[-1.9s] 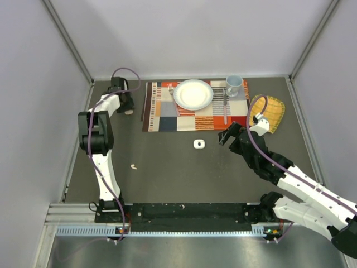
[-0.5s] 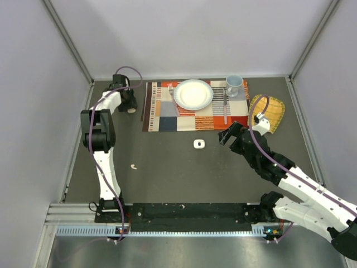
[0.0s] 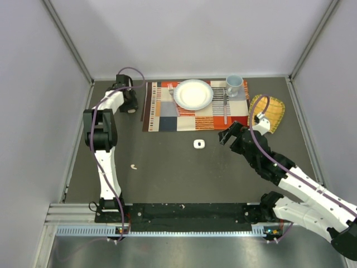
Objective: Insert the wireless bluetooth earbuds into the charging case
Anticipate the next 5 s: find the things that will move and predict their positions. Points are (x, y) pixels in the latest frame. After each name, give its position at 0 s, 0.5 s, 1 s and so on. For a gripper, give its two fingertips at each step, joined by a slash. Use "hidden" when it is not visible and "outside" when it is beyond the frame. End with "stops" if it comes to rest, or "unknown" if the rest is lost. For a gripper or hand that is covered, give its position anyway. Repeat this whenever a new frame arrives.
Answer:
beige charging case: (132, 110) (132, 113) hidden (172, 145) (179, 149) (186, 154) (190, 152) (193, 149) (197, 145) (201, 147) (200, 153)
robot's left gripper: (127, 111)/(135, 109) (128, 113)/(135, 111) (144, 122)/(152, 123) (169, 142)/(173, 150) (179, 149)/(183, 159) (185, 153)/(188, 162) (186, 153)/(190, 162) (186, 150)/(190, 161) (178, 144)/(189, 162) (179, 141)/(189, 158) (195, 149)/(197, 164)
robot's right gripper: (220, 133)/(237, 140) (221, 133)/(237, 140) (213, 139)/(230, 145) (198, 143)/(210, 144) (193, 148)/(202, 148) (187, 155)/(195, 153) (187, 156)/(192, 155) (188, 154)/(189, 153) (198, 145)/(199, 144) (203, 146)/(204, 144) (201, 154)/(202, 151)

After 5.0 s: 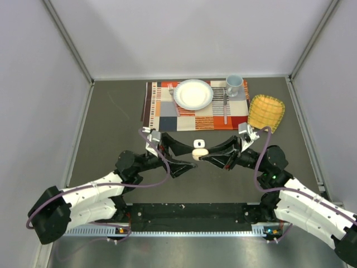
beige charging case: (200, 154) (200, 154) (200, 154) (199, 154) (198, 153) (194, 152) (193, 152) (192, 151) stops
robot's left gripper: (196, 150)/(197, 164) (200, 153)/(199, 165) (203, 157)/(202, 161) (202, 157)/(202, 162) (200, 155)/(200, 159) (194, 151)/(195, 157) (192, 149)/(194, 155) (194, 151)/(195, 156) (194, 150)/(196, 156) stops
robot's right gripper: (201, 154)/(202, 151) (202, 155)/(202, 152) (201, 155)/(201, 153) (200, 158)/(202, 145) (204, 151)/(210, 137) (194, 144)/(201, 147) (193, 147)/(197, 151) (193, 151)/(196, 153) (192, 150)/(195, 152) stops

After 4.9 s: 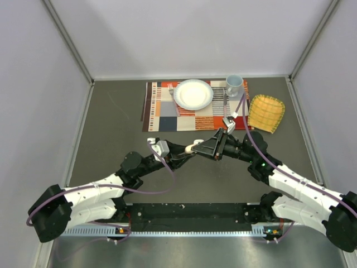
beige charging case: (192, 149) (191, 147) (191, 151) (184, 154) (180, 157) (181, 159) (182, 160) (176, 157) (171, 152) (166, 152) (166, 155)
robot's left gripper: (193, 148)/(195, 153) (194, 146)/(196, 151) (193, 149)/(195, 154) (184, 154)/(186, 159) (183, 156)/(185, 161) (185, 158)/(186, 163) (185, 162)/(187, 168) (179, 157)/(180, 163) (175, 152)/(177, 157) (170, 151)/(172, 157) (171, 155)/(173, 161)
robot's right gripper: (192, 148)/(193, 151) (192, 147)/(193, 149) (191, 150)/(194, 154) (195, 151)/(202, 144) (188, 163)/(196, 155) (187, 161)/(194, 153) (185, 153)/(193, 146) (191, 139)/(202, 132) (218, 128)/(236, 130) (231, 134)/(249, 136) (234, 144)/(242, 144)

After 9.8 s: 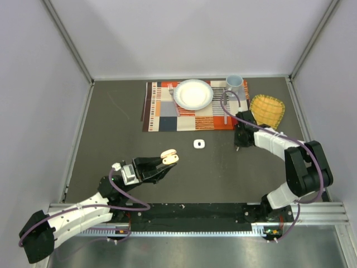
beige charging case: (170, 157) (172, 157) (175, 156) (176, 156) (175, 155) (174, 152) (173, 150) stops
beige earbud: (238, 148) (231, 142) (224, 136) (211, 137) (195, 143) (187, 145) (180, 148) (177, 149) stops
robot's left gripper: (174, 156)/(176, 162) (175, 157)/(177, 162) (178, 157)/(181, 162) (179, 156)/(181, 162) (178, 155)/(181, 160) (176, 151)/(179, 156) stops
robot's right gripper: (237, 145)/(239, 145) (229, 134)/(231, 134) (225, 127)/(228, 126) (209, 139)/(211, 137) (195, 141)/(197, 139) (184, 147)/(186, 144) (177, 148)/(179, 146) (175, 148)/(177, 146) stops

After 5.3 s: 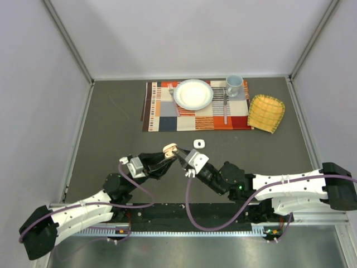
beige earbud: (175, 150) (175, 150) (174, 150) (173, 150) (173, 150) (174, 151) (175, 153) (175, 154) (175, 156) (176, 157) (174, 153)
robot's right gripper: (173, 150)/(175, 147) (173, 151)/(176, 148) (175, 152)/(186, 139) (183, 145)/(194, 135) (177, 151)/(187, 141) (175, 152)/(185, 142) (174, 151)/(183, 141) (181, 148)/(191, 137) (178, 149)/(188, 139) (178, 152)/(186, 142) (185, 144)/(200, 132)

